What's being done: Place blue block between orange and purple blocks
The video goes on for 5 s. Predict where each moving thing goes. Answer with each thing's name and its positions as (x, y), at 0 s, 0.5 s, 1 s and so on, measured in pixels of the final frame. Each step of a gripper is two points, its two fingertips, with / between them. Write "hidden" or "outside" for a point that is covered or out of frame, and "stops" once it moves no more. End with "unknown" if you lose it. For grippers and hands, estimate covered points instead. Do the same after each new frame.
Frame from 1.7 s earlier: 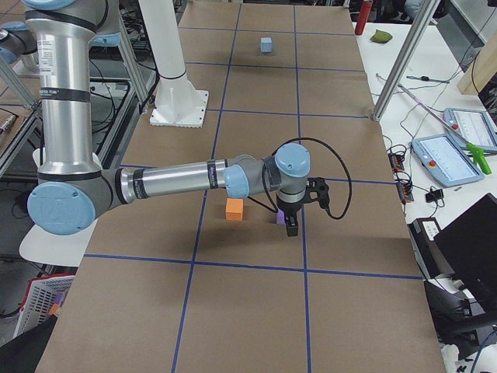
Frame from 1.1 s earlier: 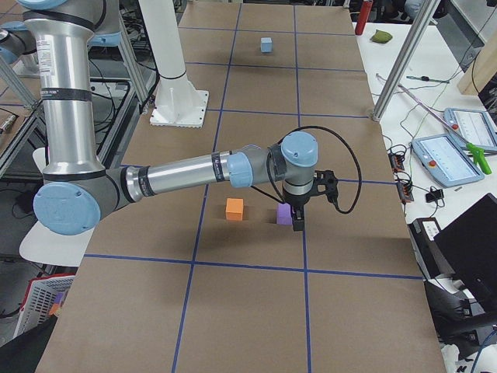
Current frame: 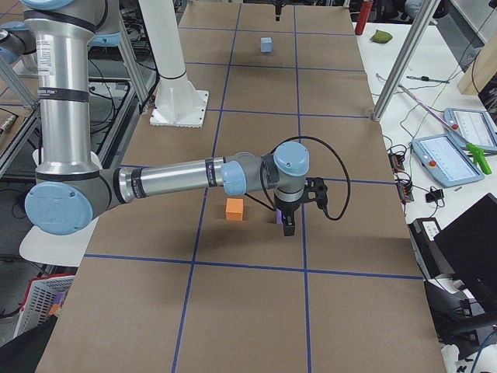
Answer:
light blue block: (266, 45) (266, 45) (266, 45) (266, 45) (266, 45) (269, 47) (275, 52) (277, 71) (274, 100) (270, 124) (264, 133)
robot's left gripper: (278, 12)/(276, 19) (271, 29)/(271, 37) (269, 35)/(269, 43) (266, 38)/(267, 46) (265, 39)/(266, 47) (264, 43)/(264, 49) (272, 48)/(272, 52) (275, 72)/(274, 77) (277, 104)/(277, 109) (269, 125)/(268, 132) (264, 128)/(263, 139)
robot's right gripper: (284, 207)/(287, 232) (282, 206)/(286, 231) (281, 204)/(284, 228) (282, 202)/(286, 226) (283, 200)/(287, 225) (284, 198)/(289, 223) (285, 195)/(289, 219) (283, 194)/(288, 218) (283, 191)/(288, 215) (283, 188)/(287, 212) (283, 187)/(288, 211)

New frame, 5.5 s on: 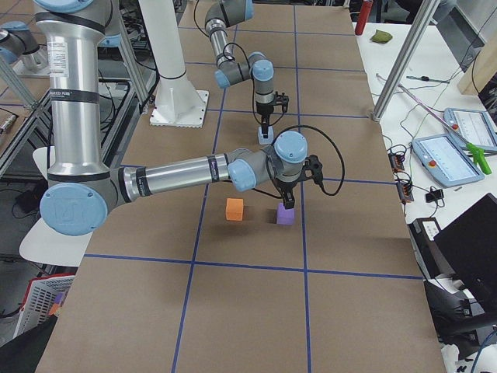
light blue block: (266, 135) (266, 135) (266, 135) (266, 135) (266, 135) (266, 135) (266, 135) (266, 135) (266, 135) (267, 141) (265, 162)
robot's left gripper: (268, 125)/(266, 137) (273, 102)/(273, 113) (272, 73)/(272, 82) (269, 63)/(268, 72) stops
robot's right gripper: (281, 180)/(286, 203) (282, 159)/(284, 180) (278, 138)/(278, 156) (269, 122)/(269, 138) (263, 120)/(264, 136) (263, 123)/(264, 138) (263, 126)/(264, 140) (263, 129)/(264, 142) (265, 130)/(266, 142) (268, 134)/(268, 143) (268, 153)/(267, 164)

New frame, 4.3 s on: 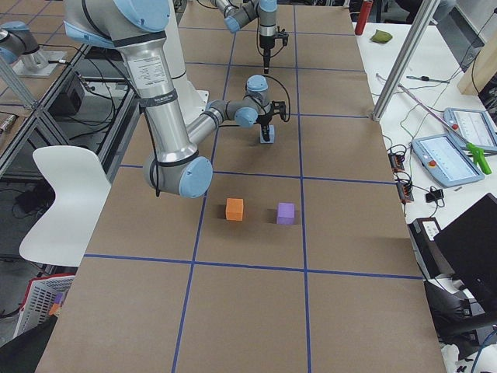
light blue block: (267, 134) (266, 155) (265, 176) (263, 197) (264, 202) (264, 206) (262, 208) stops
robot's right gripper: (266, 132)/(267, 141) (271, 143)/(270, 153) (260, 179)/(260, 191) (263, 194)/(263, 206) (265, 199)/(265, 211) (263, 201)/(263, 213) (260, 204)/(260, 215) (260, 204)/(260, 216) (260, 205)/(259, 216) (263, 211)/(261, 223) (266, 201)/(264, 217)

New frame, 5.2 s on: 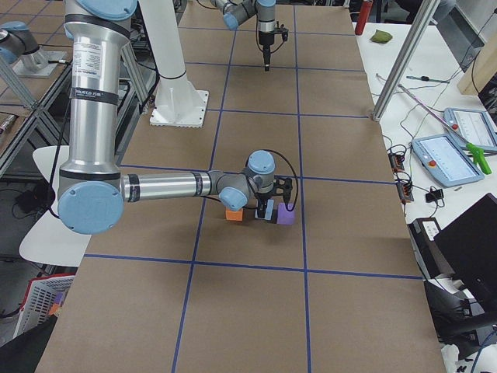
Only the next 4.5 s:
robot's left gripper: (266, 63)/(266, 70) (266, 61)/(266, 68) (270, 43)/(269, 51) (284, 13)/(280, 22) outside outside stops
robot's right gripper: (265, 196)/(263, 215) (263, 191)/(261, 212) (270, 193)/(269, 215) (284, 193)/(286, 218) (287, 195)/(291, 222) (286, 197)/(290, 223) (285, 197)/(289, 224) (285, 198)/(288, 225) (283, 202)/(286, 229) (283, 201)/(285, 228)

